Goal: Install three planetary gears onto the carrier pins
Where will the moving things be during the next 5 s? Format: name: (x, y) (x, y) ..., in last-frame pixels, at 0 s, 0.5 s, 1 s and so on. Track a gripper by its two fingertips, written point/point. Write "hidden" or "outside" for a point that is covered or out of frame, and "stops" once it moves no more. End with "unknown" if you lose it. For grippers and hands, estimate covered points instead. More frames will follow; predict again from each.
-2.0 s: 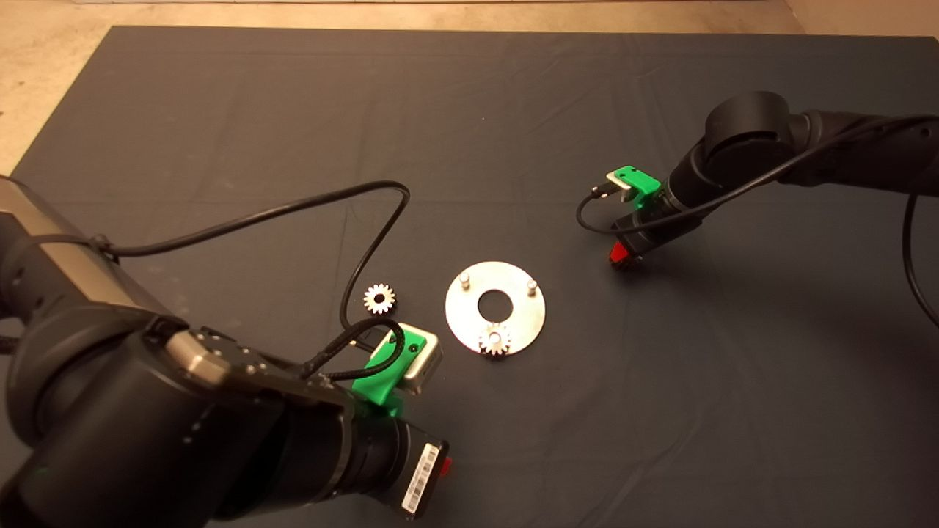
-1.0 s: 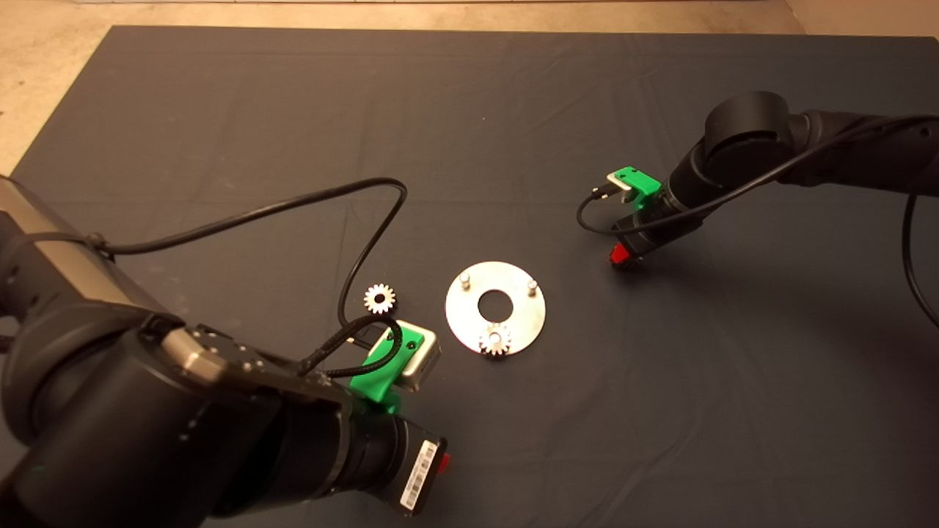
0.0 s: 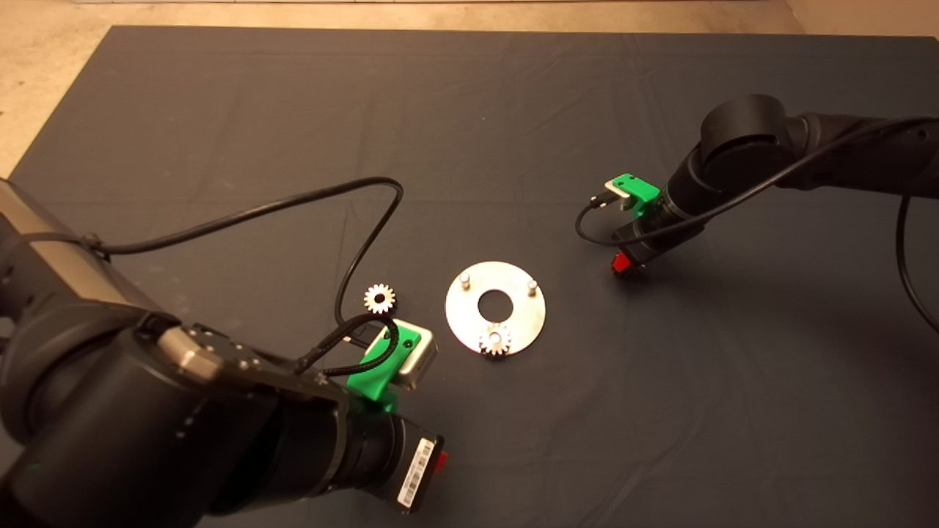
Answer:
small silver gear: (625, 264) (607, 269) (589, 275) (572, 280) (555, 286) (540, 289) (532, 282) stops
robot's right gripper: (622, 267)/(638, 259) (610, 259)/(627, 249) (589, 280)/(605, 267) (547, 288)/(562, 273) (542, 287)/(557, 273) (540, 292)/(555, 277) (526, 283)/(541, 269) (523, 288)/(537, 274) (524, 284)/(538, 270) stops

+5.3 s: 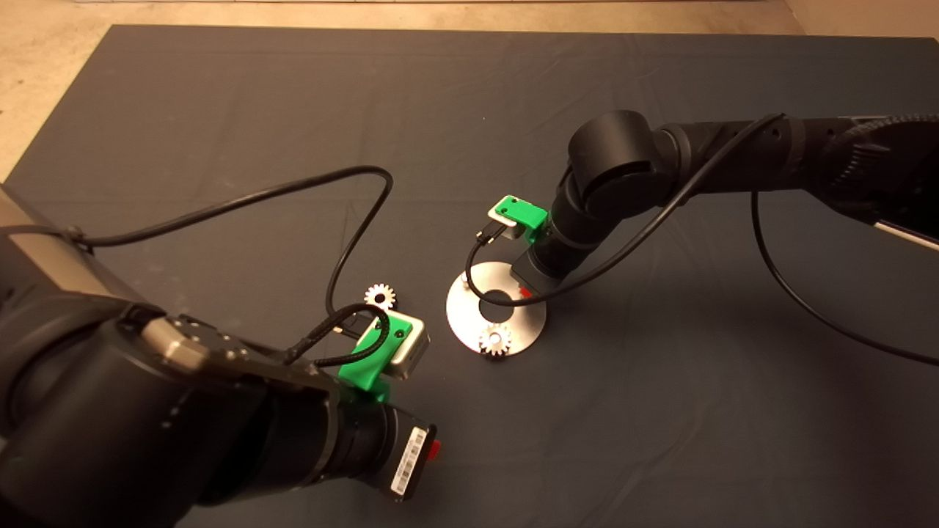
robot's left gripper: (384, 425)/(428, 444) (383, 425)/(426, 444) (380, 424)/(423, 442) (380, 424)/(423, 442) (379, 423)/(422, 441) (379, 423)/(422, 441) (374, 421)/(417, 439) (376, 420)/(419, 440) (375, 417)/(415, 442) (381, 401)/(419, 429) (333, 359)/(368, 387)
robot's right gripper: (529, 290)/(543, 276) (528, 289)/(542, 275) (528, 289)/(542, 274) (528, 291)/(543, 276) (528, 293)/(546, 274) (524, 297)/(550, 270) (527, 279)/(554, 249) (662, 332)/(693, 297) (689, 435)/(719, 402) (678, 420)/(710, 388) (687, 419)/(719, 387)

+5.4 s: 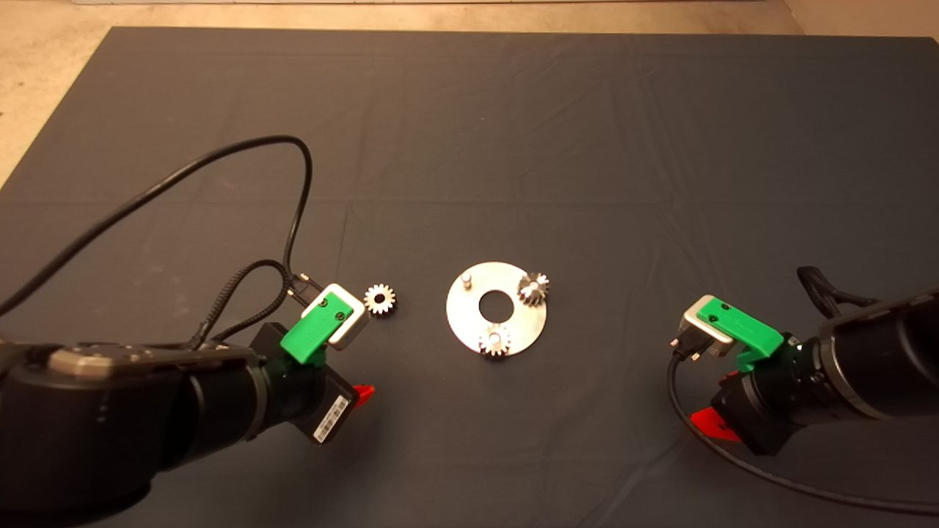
robot's left gripper: (326, 355)/(365, 386) (312, 328)/(352, 355) (327, 315)/(368, 343) (342, 302)/(382, 327) (358, 292)/(397, 316) (358, 290)/(397, 313) (364, 285)/(401, 308) (368, 293)/(405, 316) (366, 293)/(399, 314) (369, 294)/(396, 311) (372, 303)/(393, 317)

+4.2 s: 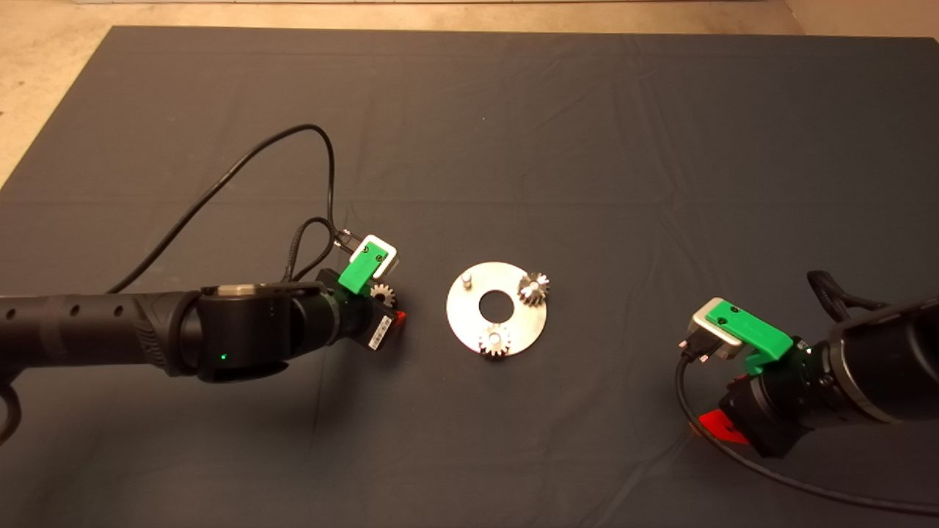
small silver gear: (380, 299) (381, 299) (383, 300) (386, 301) (389, 310) (393, 314) (413, 309) (438, 302) (452, 292) (455, 277) (464, 277)
robot's left gripper: (366, 293)/(398, 312) (370, 298)/(396, 315) (374, 300)/(394, 313) (375, 301)/(393, 313) (381, 309)/(397, 320) (375, 325)/(389, 336) (400, 311)/(413, 323) (433, 298)/(445, 308) (439, 293)/(450, 303) (442, 277)/(453, 287) (451, 277)/(462, 287)
robot's right gripper: (697, 423)/(730, 392) (697, 423)/(730, 392) (699, 423)/(731, 392) (699, 423)/(731, 392) (708, 421)/(742, 391) (740, 418)/(775, 391) stops

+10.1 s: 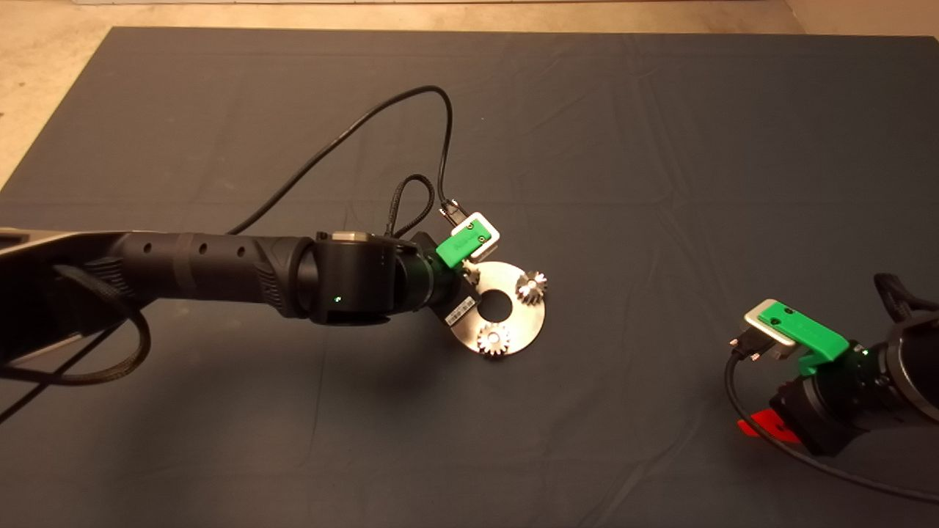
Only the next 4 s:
robot's left gripper: (455, 272)/(464, 282) (454, 271)/(465, 283) (448, 269)/(464, 287) (444, 270)/(463, 290) (422, 278)/(448, 305) (355, 336)/(384, 368) (285, 457)/(326, 485) (289, 467)/(332, 494) (292, 480)/(334, 508)
robot's right gripper: (746, 422)/(781, 395) (746, 423)/(781, 395) (746, 422)/(781, 395) (745, 423)/(780, 395) (736, 423)/(770, 394) (668, 437)/(695, 399) outside/(587, 491) (614, 524)/(648, 494) outside/(663, 506)

